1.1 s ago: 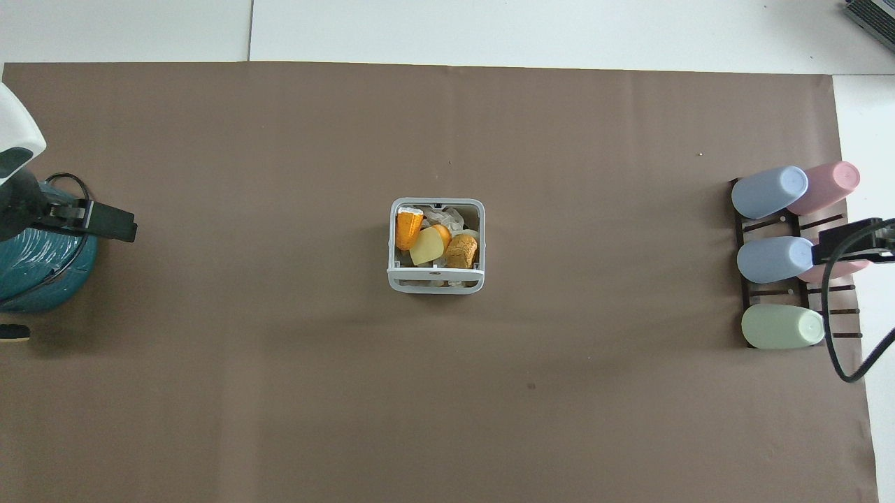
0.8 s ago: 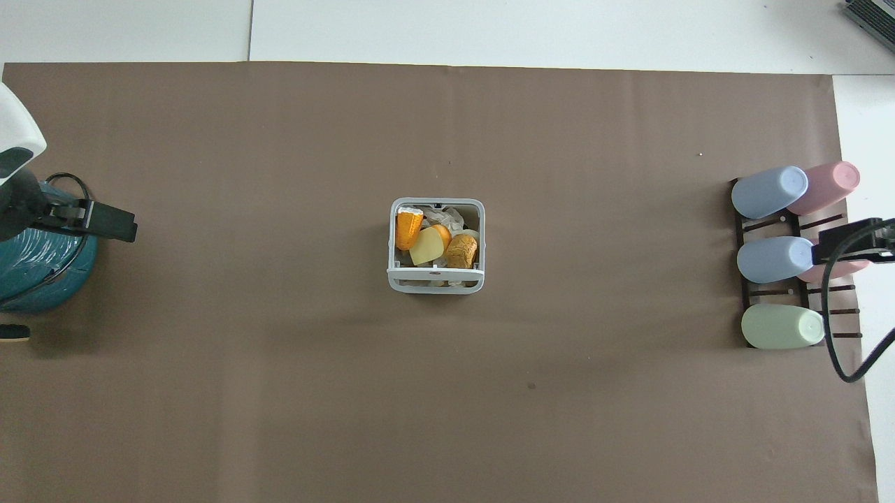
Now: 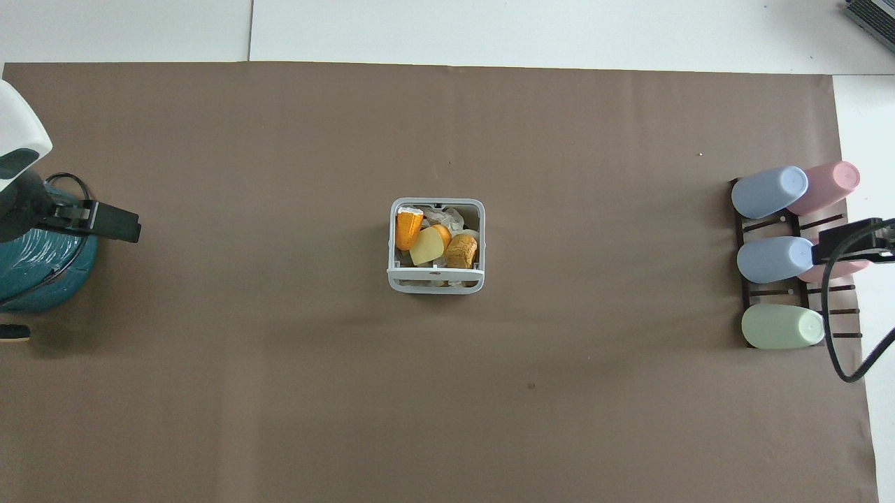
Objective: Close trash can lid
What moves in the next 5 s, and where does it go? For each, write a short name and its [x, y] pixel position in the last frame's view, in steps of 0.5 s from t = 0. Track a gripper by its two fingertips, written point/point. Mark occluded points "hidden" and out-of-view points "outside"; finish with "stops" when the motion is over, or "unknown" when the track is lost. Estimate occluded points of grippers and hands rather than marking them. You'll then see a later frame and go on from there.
white trash can lid: [436, 278] [436, 278] [436, 278] [436, 278] [436, 278] [436, 277] [436, 266] [436, 252] stops
robot's left gripper: [132, 231]/[54, 221] [139, 232]/[61, 221] [245, 248]/[173, 231] [325, 289]/[292, 280] [398, 300]/[392, 299] [431, 277]/[430, 276] [433, 255]/[433, 255] [431, 234]/[430, 234] [433, 225]/[432, 225] stops

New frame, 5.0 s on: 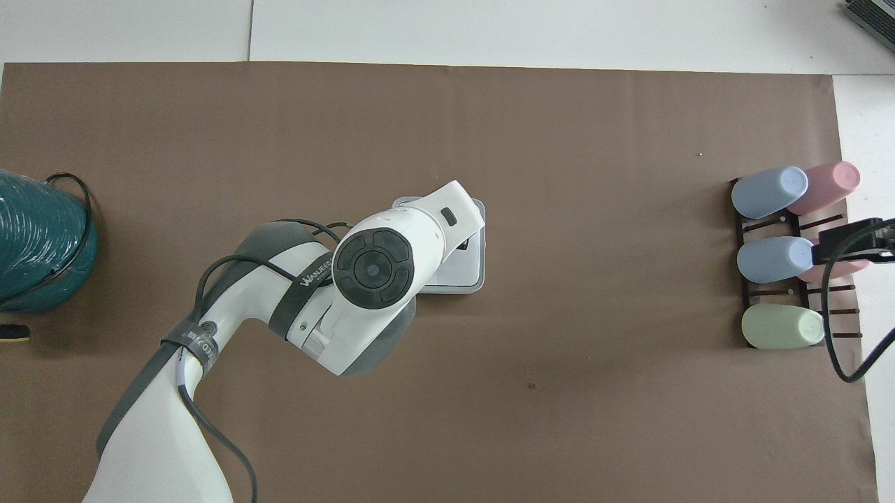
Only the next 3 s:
robot's left gripper: [433, 223]/[432, 223] [420, 231]/[412, 229] [355, 219]/[294, 209] [241, 219]/[170, 212] [152, 213]/[79, 206] [102, 205]/[21, 198] [108, 234]/[29, 228]

